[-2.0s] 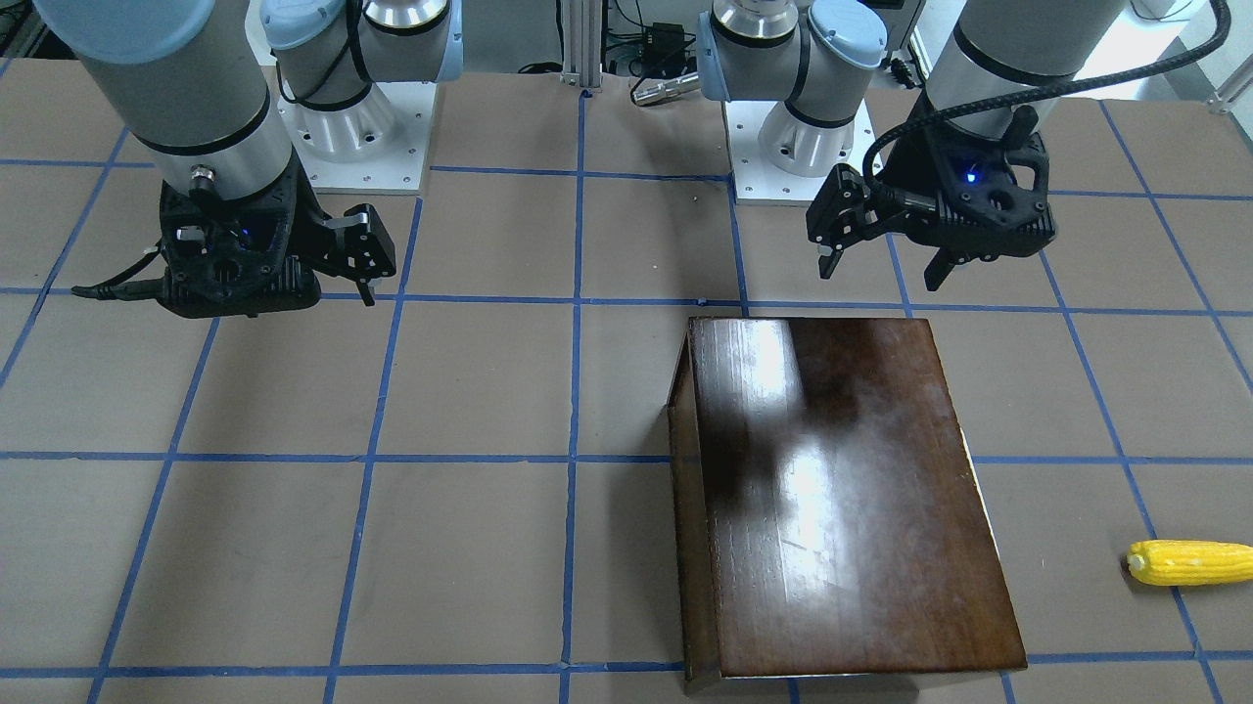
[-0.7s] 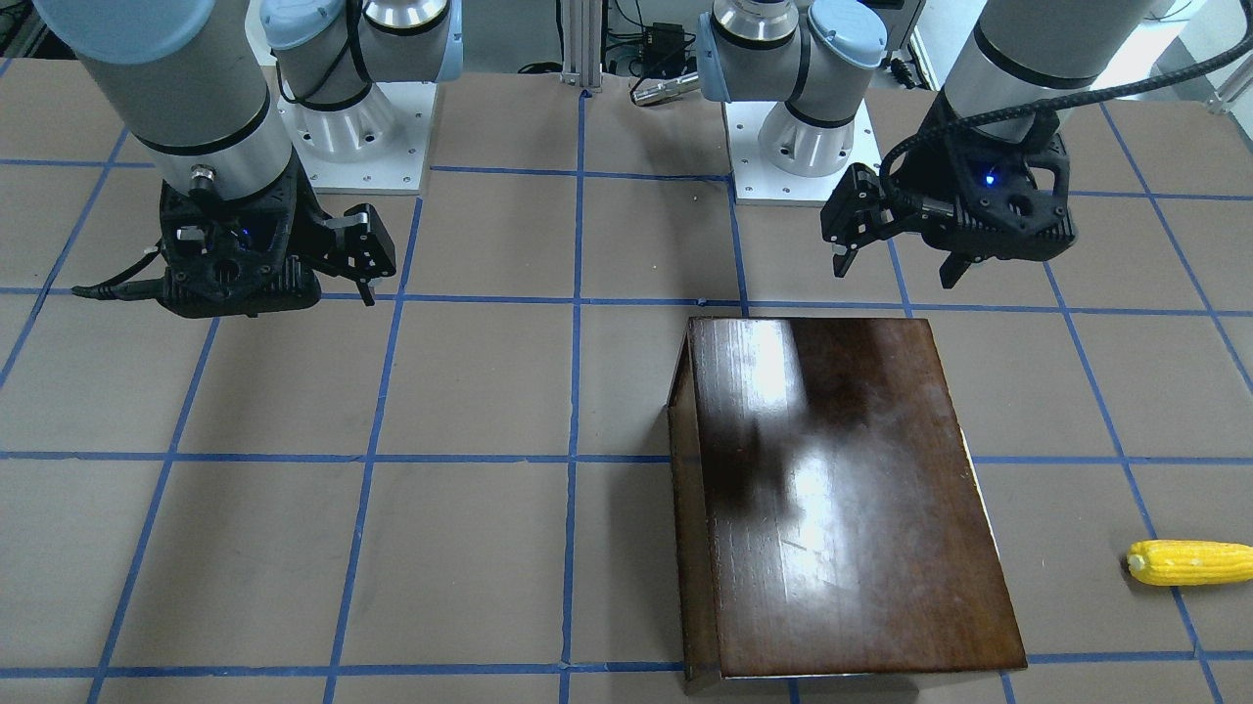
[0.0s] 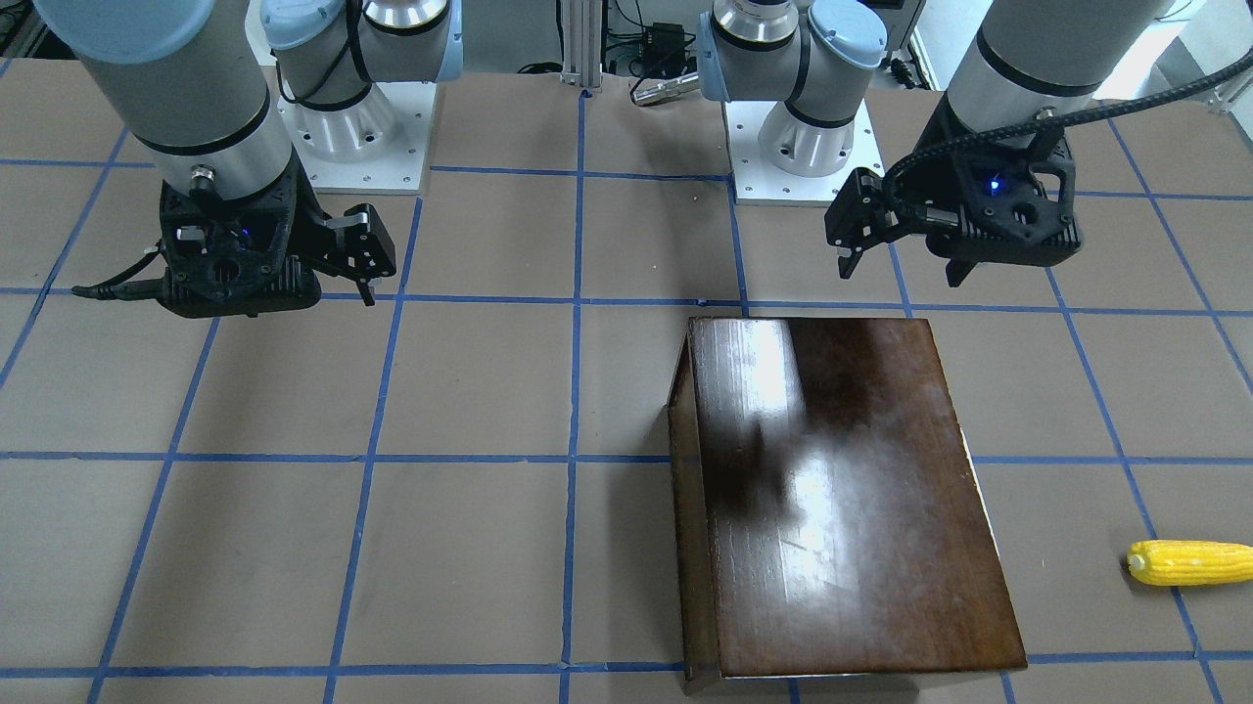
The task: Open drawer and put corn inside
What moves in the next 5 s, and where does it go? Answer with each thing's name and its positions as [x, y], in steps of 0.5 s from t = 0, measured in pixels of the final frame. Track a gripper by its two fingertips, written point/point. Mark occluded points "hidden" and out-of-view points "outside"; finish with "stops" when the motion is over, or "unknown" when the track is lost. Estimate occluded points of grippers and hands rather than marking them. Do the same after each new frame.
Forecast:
robot's left gripper: [942, 280]/[843, 273] [962, 287]/[865, 280] [1085, 326]/[995, 323] [1129, 399]/[1058, 389] [1106, 479]/[1045, 460] [1057, 501]/[1004, 483] [1028, 501]/[977, 491] [1011, 505]/[961, 497] stops

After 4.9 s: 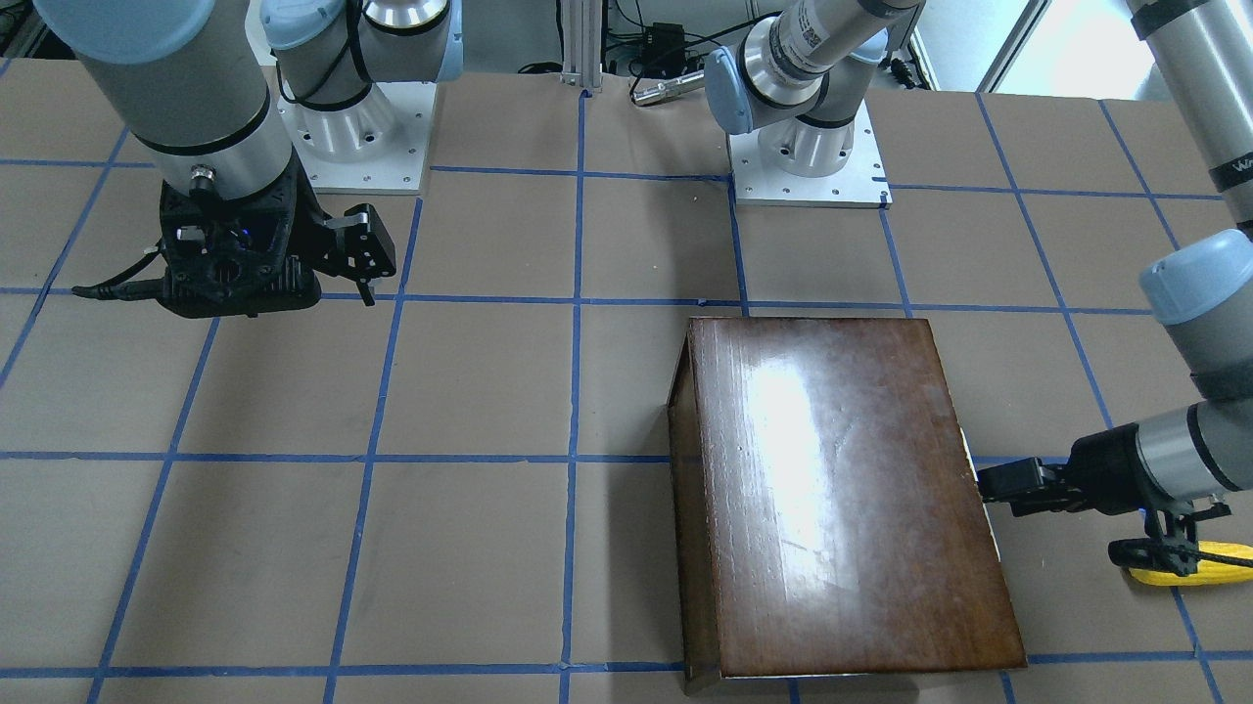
wooden drawer: [846, 493] [853, 493] [860, 493] [874, 493] [894, 493] [914, 493] [933, 493] [950, 493] stops
robot's left gripper: [1006, 506]/[955, 498] [1016, 502]/[963, 495] [1030, 502]/[976, 495] [1043, 501]/[988, 494] [1062, 497]/[1009, 491] [1080, 496]/[1027, 492] [1101, 495]/[1046, 491] [1121, 490]/[1066, 488] [1130, 489]/[1075, 487] [1151, 488]/[1093, 486] [1239, 495]/[1163, 483]

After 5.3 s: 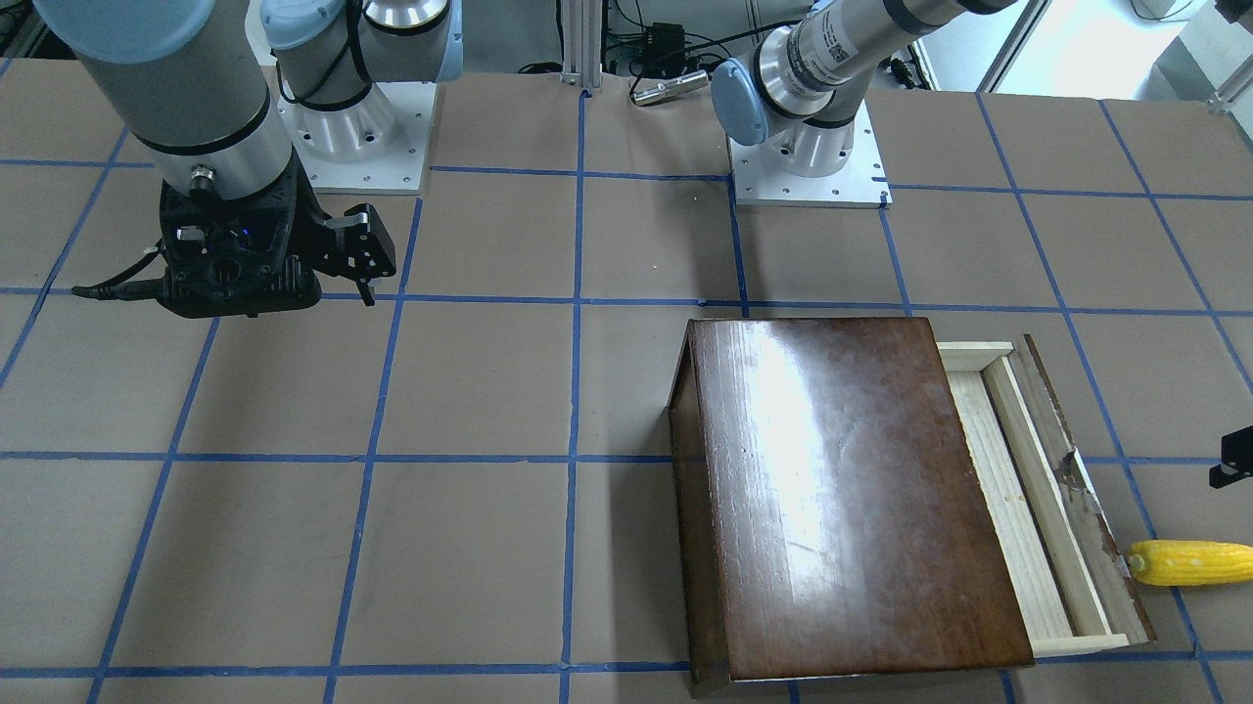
yellow corn cob: [1198, 563] [1198, 563] [1198, 563] [1198, 563] [1199, 564] [1200, 566] [1201, 568] [1213, 564] [1233, 553] [1244, 535] [1251, 520]
robot's left gripper: outside/[1210, 482] outside/[1242, 487] outside/[1247, 501] [1250, 595]/[1224, 520] [1209, 589]/[1185, 517] [1201, 604]/[1175, 533] [1190, 602]/[1171, 549] [1191, 586]/[1183, 564] [1199, 573]/[1197, 569] [1235, 564]/[1233, 559] outside

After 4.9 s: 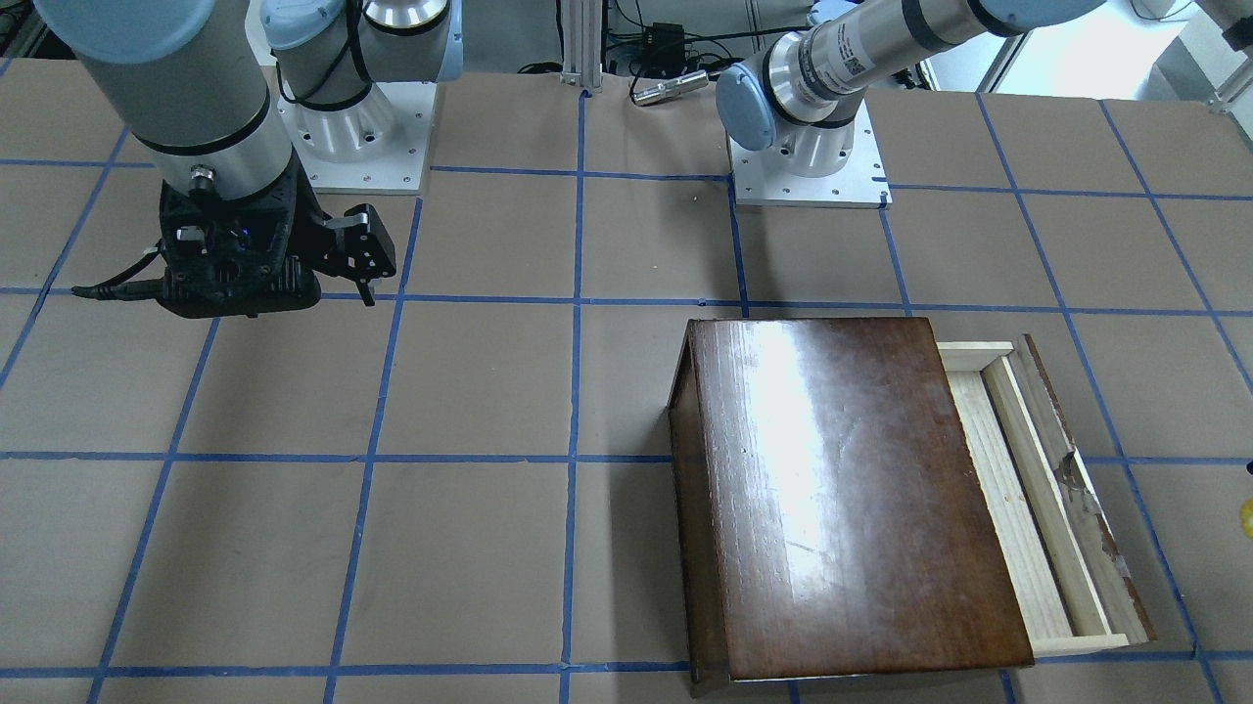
yellow corn cob: [1251, 520] hidden hidden [1203, 453] [1153, 458] [1103, 464] [1060, 474] [1037, 495] [1026, 497] [1015, 497] [1012, 497]
robot's left gripper: outside outside [1219, 492]/[1214, 489] [1152, 487]/[1147, 486] [1087, 489]/[1082, 489] [1043, 498]/[1038, 497] [1036, 499]/[1030, 498] [1075, 495]/[1016, 491] [1093, 488]/[1022, 483] [1089, 438]/[1011, 431] [978, 358]/[888, 348]

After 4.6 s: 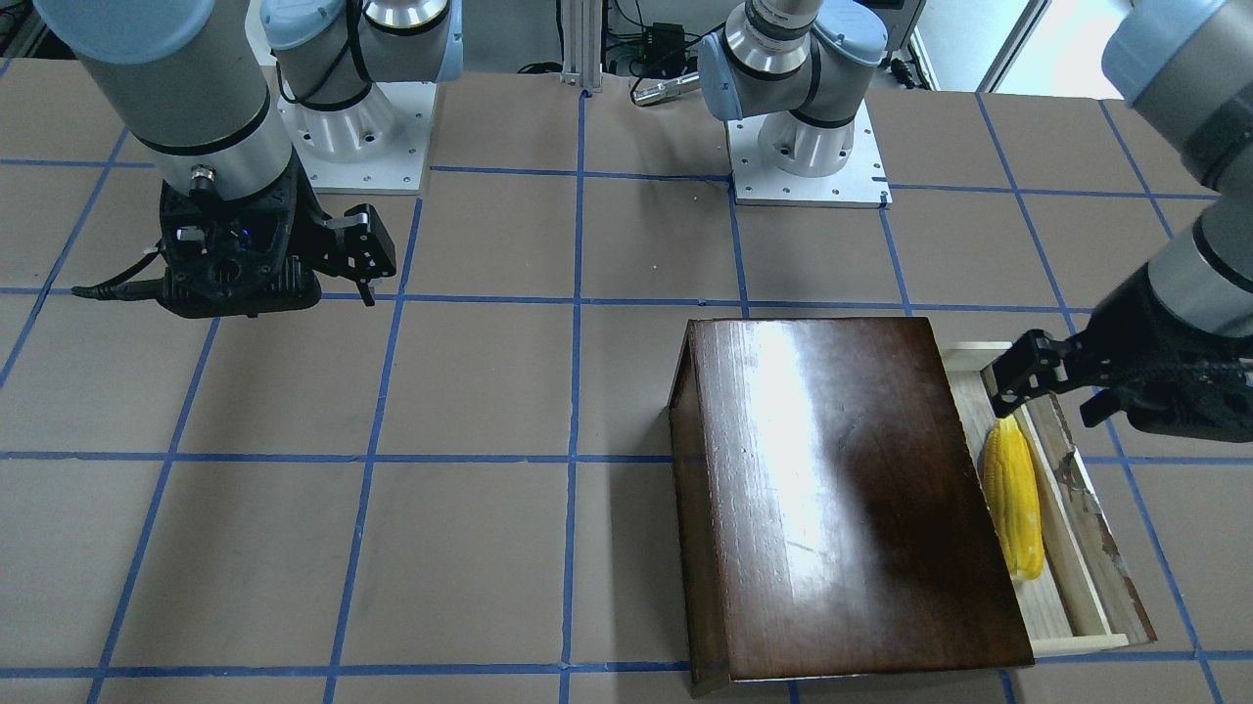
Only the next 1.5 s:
robot's left gripper: [1076, 420]/[995, 412] [948, 336]/[856, 323] [897, 247]/[804, 236] [909, 243]/[816, 240]

